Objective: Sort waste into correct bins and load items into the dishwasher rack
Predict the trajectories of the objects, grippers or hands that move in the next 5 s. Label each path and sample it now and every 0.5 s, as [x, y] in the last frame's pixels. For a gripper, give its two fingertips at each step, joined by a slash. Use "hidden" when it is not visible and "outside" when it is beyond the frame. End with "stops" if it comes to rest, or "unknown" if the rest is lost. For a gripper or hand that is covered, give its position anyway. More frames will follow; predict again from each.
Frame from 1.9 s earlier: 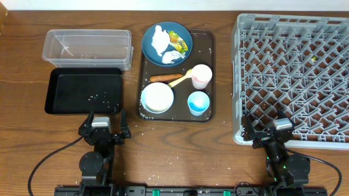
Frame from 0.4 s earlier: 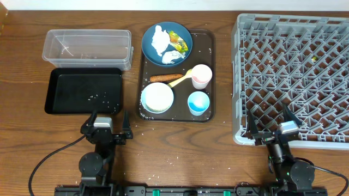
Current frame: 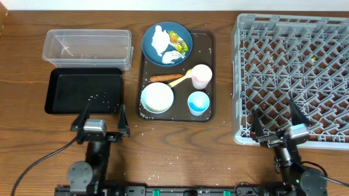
large crumpled white tissue: [160, 40] [160, 40] [160, 40] [160, 40] hidden hidden hidden hidden [96, 47] [93, 50] [89, 54]
small crumpled white tissue: [172, 57] [172, 57] [172, 57] [172, 57] [172, 57] [170, 58] [150, 52] [127, 45] [104, 38] [108, 46] [111, 55]
robot's left gripper: [89, 103]/[122, 105] [96, 66]/[128, 72] [141, 19]/[168, 25] [161, 36]/[183, 40] [157, 41]/[179, 45] [162, 48]/[174, 50] [167, 44]/[168, 44] [138, 16]/[138, 16] [88, 39]/[90, 38] [92, 42]/[107, 29] [155, 21]/[175, 19]
robot's right gripper: [253, 109]/[288, 100] [253, 90]/[287, 78] [245, 83]/[275, 73] [241, 92]/[268, 83] stops

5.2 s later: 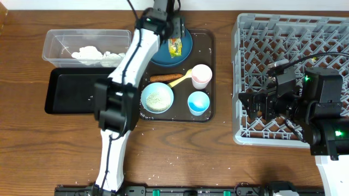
yellow-green snack wrapper: [174, 42] [174, 42] [173, 44] [152, 47] [124, 50] [100, 53] [92, 53] stops
robot's left gripper: [161, 30]/[180, 29] [161, 40]/[180, 40] [168, 45]/[177, 45] [169, 42]/[170, 42] [102, 34]/[103, 34] [92, 54]/[106, 41] [109, 48]/[132, 40] [155, 87]/[175, 87] [167, 98]/[181, 101] [172, 103]/[176, 104] [169, 105]/[169, 105]

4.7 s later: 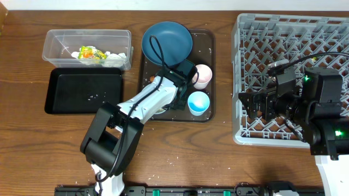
light blue bowl: [156, 99] [153, 100] [114, 93] [85, 86] [92, 81] [88, 75] [89, 75] [90, 77] [90, 79] [98, 75] [128, 83]
white rice: [157, 101] [154, 102] [114, 95] [84, 89] [90, 88] [85, 94] stops
robot's left gripper: [170, 104]/[171, 104] [167, 101]/[168, 102] [118, 79]/[119, 79] [90, 76]/[91, 75] [95, 70]/[95, 69] [83, 67]/[82, 66] [83, 66]/[82, 66] [83, 69]/[82, 68] [82, 71]/[82, 70] [85, 67]/[84, 66] [145, 78]/[145, 78]

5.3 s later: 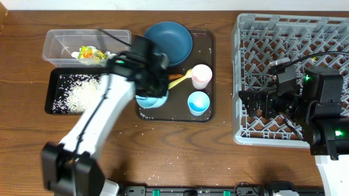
light blue bowl: [152, 93] [159, 101] [161, 101] stops
light blue cup: [198, 103] [198, 103] [198, 103] [198, 103] [198, 103] [197, 92] [195, 77] [195, 68] [195, 66] [192, 64] [227, 54]
robot's left gripper: [166, 92]/[166, 92] [172, 102]/[177, 102] [166, 90]/[180, 91] [173, 89]/[187, 91] [185, 96]/[199, 101] [188, 101]/[189, 101] [178, 74]/[178, 74] [185, 69]/[185, 69] stops
robot's right gripper: [239, 93]/[267, 85] [239, 94]/[266, 86] [239, 94]/[266, 86] [239, 93]/[266, 85] [237, 92]/[263, 85] [236, 92]/[262, 86] [227, 79]/[250, 69] [200, 77]/[213, 59] [193, 79]/[200, 61] [193, 75]/[197, 60] [224, 59]/[232, 50]

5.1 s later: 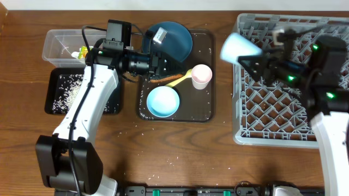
light blue cup: [240, 51] [263, 75] [267, 94] [259, 108] [252, 112] stops
pink cup: [201, 76] [201, 76] [201, 76] [201, 76] [201, 76] [200, 77] [198, 77] [188, 60] [182, 57] [186, 60] [215, 65]
robot's left gripper: [184, 69]/[185, 67] [173, 73]/[177, 72] [155, 84]/[160, 84] [152, 83]/[158, 83] [153, 69]/[167, 68] [181, 64]/[197, 65] [191, 74]/[192, 75] [182, 61]/[183, 60] [178, 58]/[178, 58] [184, 62]/[184, 62] [185, 63]/[185, 62]
robot's right gripper: [241, 59]/[251, 54] [269, 84]/[286, 86] [255, 98]/[272, 100] [255, 106]/[272, 107] [245, 98]/[273, 100] [249, 87]/[278, 90] [249, 88]/[278, 91] [235, 69]/[260, 69] [205, 66]/[214, 48] [186, 77]/[190, 55] [188, 73]/[191, 59]

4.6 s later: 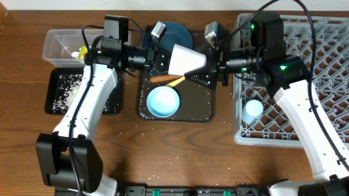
pink cup: [187, 61] [222, 66] [257, 71] [273, 73] [260, 73] [257, 79] [255, 83] hidden hidden hidden hidden
robot's left gripper: [185, 63]/[185, 63] [185, 63]/[185, 62] [176, 63]/[180, 60] [156, 77]/[163, 75] [149, 77]/[157, 75] [149, 78]/[157, 76] [149, 79]/[157, 77] [147, 82]/[155, 80] [129, 82]/[137, 79] [122, 82]/[130, 78] [120, 82]/[129, 78]
robot's right gripper: [185, 76]/[190, 56] [193, 72]/[197, 58] [260, 69]/[275, 71] [270, 72]/[290, 77] [252, 72]/[270, 76] [249, 76]/[266, 79] [245, 69]/[272, 74] [219, 51]/[247, 51] [190, 70]/[207, 68] [173, 94]/[182, 93] [174, 100]/[182, 99]

